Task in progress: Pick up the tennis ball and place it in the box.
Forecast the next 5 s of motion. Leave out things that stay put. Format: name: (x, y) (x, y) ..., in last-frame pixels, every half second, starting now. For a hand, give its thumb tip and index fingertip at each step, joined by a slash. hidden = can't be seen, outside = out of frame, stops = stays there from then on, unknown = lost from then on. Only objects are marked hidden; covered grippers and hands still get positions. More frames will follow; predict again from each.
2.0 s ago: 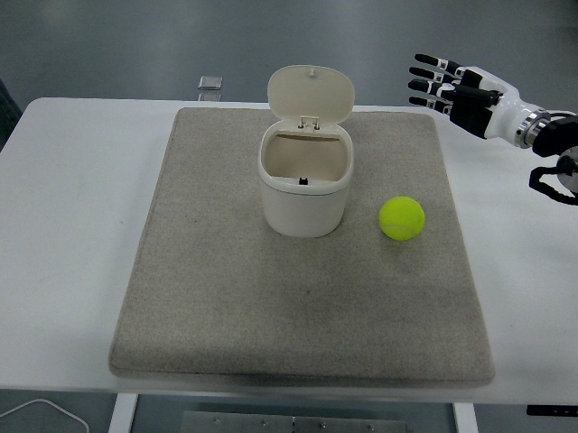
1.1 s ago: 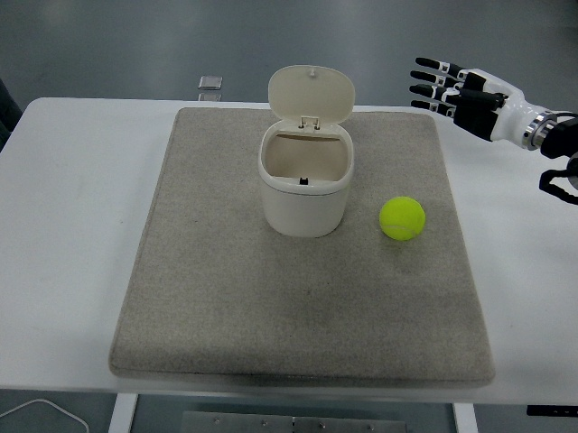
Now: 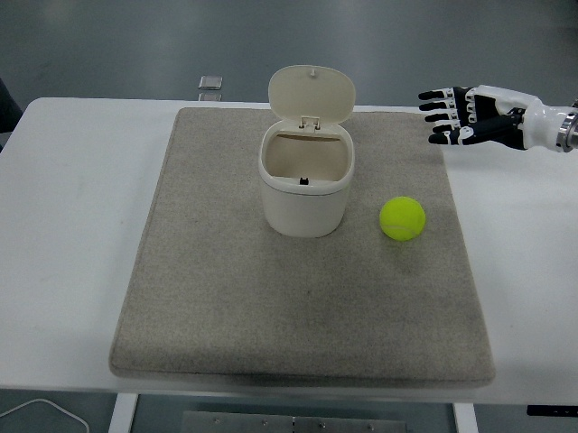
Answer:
yellow tennis ball: (402, 218) (402, 218) (402, 218) (402, 218) (402, 218) (402, 218) (402, 218) (404, 222) (411, 216) (429, 176) (399, 146)
black and white robot hand: (429, 139)/(419, 96) (429, 177)/(403, 119) (418, 207)/(385, 149) (403, 226)/(369, 169) (405, 240)/(366, 184) (410, 245)/(370, 193) (414, 249)/(376, 197) (414, 244)/(382, 206) (421, 237)/(388, 201) (439, 201)/(403, 161) (410, 173)/(370, 132)

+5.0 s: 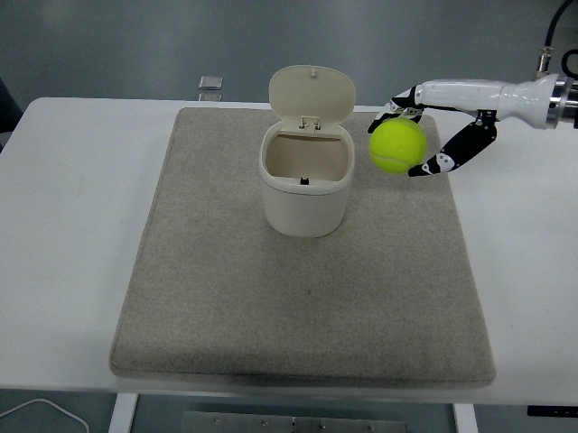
yellow tennis ball: (397, 145) (354, 139) (339, 133) (336, 134) (317, 160) (306, 173) stops
black and white robot hand: (408, 172)/(368, 131) (364, 167)/(327, 124) (348, 160)/(314, 117) (344, 161)/(311, 118) (346, 165)/(306, 107) (378, 170)/(334, 112) (410, 137)/(382, 75) (405, 98)/(398, 45) (431, 77)/(429, 32) (454, 82)/(446, 43) (447, 80)/(434, 49)

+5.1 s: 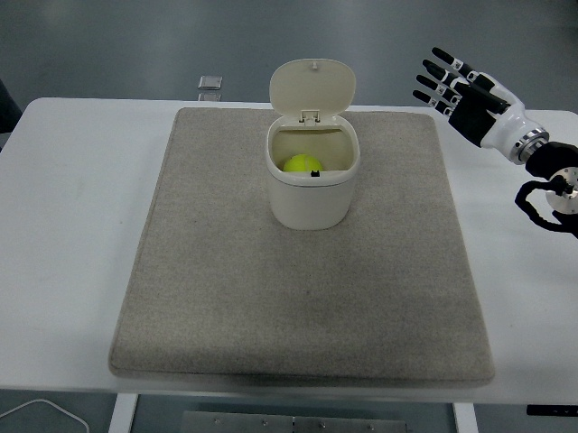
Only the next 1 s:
black and white robot hand: (446, 80)/(433, 50) (427, 86)/(411, 56) (421, 87)/(405, 58)

